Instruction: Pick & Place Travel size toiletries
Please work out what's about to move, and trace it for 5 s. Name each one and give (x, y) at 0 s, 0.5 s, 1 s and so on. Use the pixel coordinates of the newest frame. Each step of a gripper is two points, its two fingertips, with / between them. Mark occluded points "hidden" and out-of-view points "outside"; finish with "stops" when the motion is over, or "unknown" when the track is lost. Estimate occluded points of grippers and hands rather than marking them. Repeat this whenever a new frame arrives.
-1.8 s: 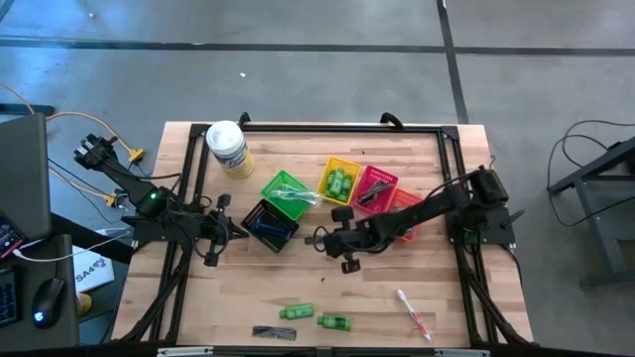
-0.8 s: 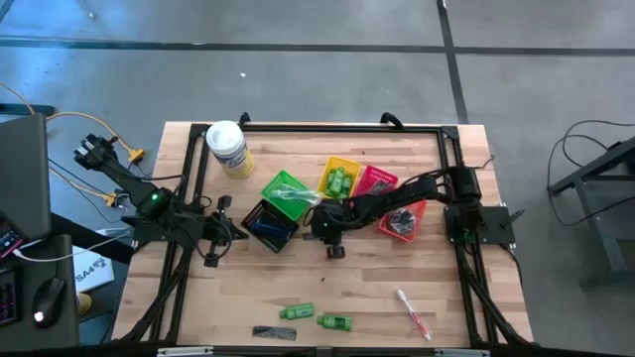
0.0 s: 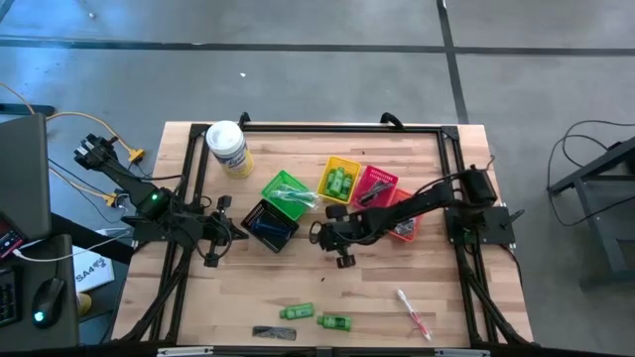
gray wrapped comb: (328, 239) (328, 239) (327, 239) (326, 239) (326, 239) (327, 238) (331, 236) (344, 229) hidden (373, 197) (374, 195)
robot's right gripper: (328, 240)/(328, 240) (333, 242)/(333, 238) (334, 246)/(333, 234) (332, 244)/(332, 236) (331, 241)/(331, 241) (330, 239)/(330, 239) (330, 235)/(330, 235) (345, 226)/(345, 226) (374, 197)/(374, 197) (371, 193)/(372, 193) (377, 201)/(377, 201)

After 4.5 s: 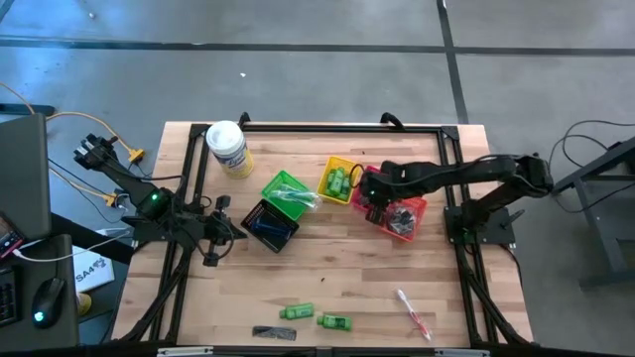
robot's left gripper: (247, 236)/(247, 236) (247, 237)/(247, 237) (247, 236)/(247, 236) (247, 235)/(247, 235) (247, 235)/(247, 235) (247, 235)/(247, 235) (248, 235)/(248, 235) (248, 235)/(248, 235) (248, 235)/(248, 235) (252, 230)/(252, 230) (234, 219)/(234, 219)
robot's right gripper: (371, 196)/(371, 196) (377, 201)/(377, 201) (372, 192)/(372, 192) (375, 214)/(375, 214) (379, 240)/(379, 240) (376, 248)/(376, 248) (376, 255)/(376, 255) (380, 261)/(380, 261) (383, 261)/(383, 261) stops

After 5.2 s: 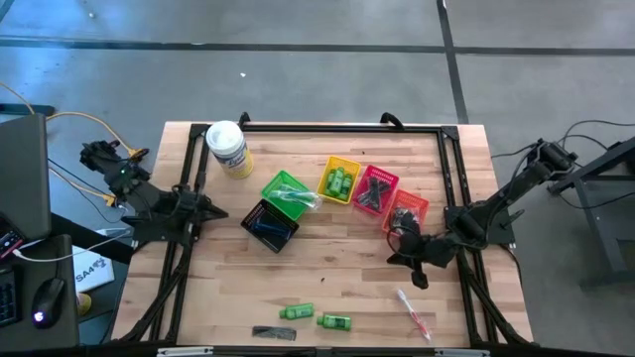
red and white toothbrush: (414, 314) (414, 314) (414, 314) (410, 309) (389, 283) (368, 258) (347, 234) (326, 218) (306, 202) (302, 208) (302, 220)
robot's left gripper: (230, 216)/(230, 216) (233, 219)/(233, 219) (240, 225)/(240, 225) (243, 225)/(243, 225) (243, 225)/(243, 225) (242, 225)/(242, 225) (240, 222)/(240, 222) (235, 218)/(235, 218) (236, 220)/(236, 220) (262, 223)/(260, 239) (275, 214)/(273, 240)
robot's right gripper: (387, 262)/(387, 262) (405, 288)/(405, 287) (414, 315)/(419, 305) (409, 313)/(418, 299) (411, 301)/(411, 299) (394, 275)/(395, 275) (339, 221)/(340, 220) (300, 207)/(300, 206) (286, 201)/(286, 200) (297, 241)/(297, 240) (294, 238)/(294, 237)

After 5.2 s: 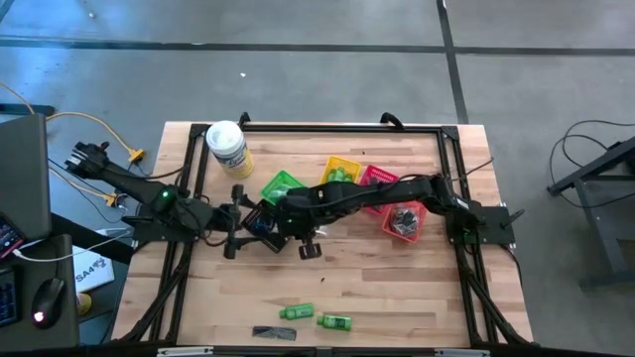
red and white toothbrush: (303, 224) (279, 227) (268, 226) (264, 228) (261, 231) hidden hidden (290, 187) (281, 176) (284, 180) (286, 183)
robot's left gripper: (270, 211)/(267, 238) (263, 206)/(262, 232) (266, 210)/(263, 237) (265, 223)/(261, 240) (264, 231)/(262, 237) (268, 237)/(268, 237) (266, 226)/(266, 227) (237, 204)/(235, 213) stops
robot's right gripper: (294, 233)/(293, 232) (281, 227)/(280, 226) (267, 228)/(267, 227) (262, 226)/(262, 225) (262, 228)/(262, 227) (265, 227)/(264, 223) (268, 213)/(268, 212) (274, 182)/(274, 181) (268, 175)/(268, 174) (282, 182)/(282, 180) (280, 173)/(280, 172)

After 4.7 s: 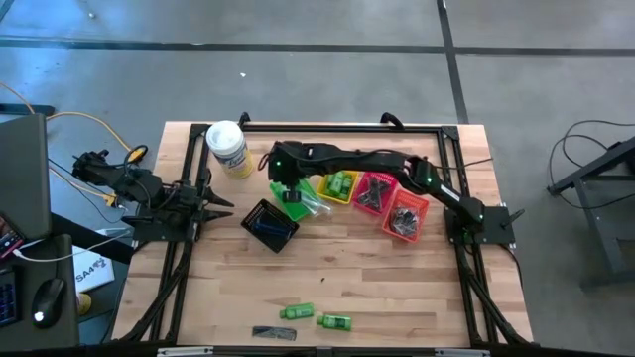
robot's left gripper: (236, 208)/(234, 214) (236, 207)/(235, 214) (238, 209)/(236, 215) (238, 209)/(237, 215) (238, 209)/(237, 216) (238, 210)/(237, 216) (247, 220)/(247, 220) (249, 224)/(249, 224) (249, 225)/(249, 225) (259, 233)/(259, 234) (289, 262)/(286, 275)
robot's right gripper: (282, 179)/(282, 177) (288, 176)/(288, 176) (288, 185)/(288, 184) (284, 194)/(284, 183) (286, 185)/(287, 169) (331, 227)/(331, 226) (387, 230)/(387, 229) (397, 227)/(397, 227) (402, 227)/(402, 227) stops

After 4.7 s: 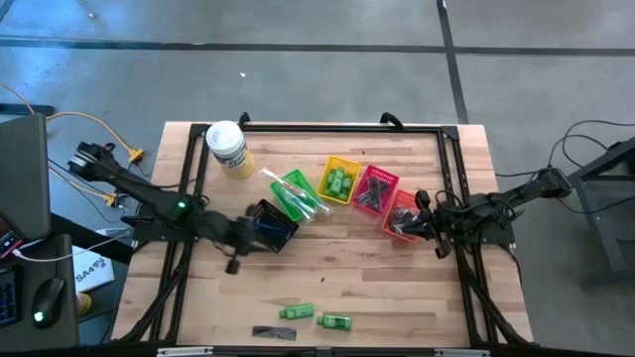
small green bottle: (297, 311) (297, 311) (297, 311) (297, 311) hidden hidden hidden hidden hidden hidden (267, 208)
robot's left gripper: (271, 246)/(270, 249) (294, 277)/(291, 294) (298, 301)/(297, 318) (295, 306)/(294, 322) (301, 289)/(296, 304) (304, 299)/(297, 313) (311, 299)/(302, 313) (303, 303)/(299, 309) (301, 262)/(299, 269) (259, 225)/(259, 231) (265, 207)/(265, 213)

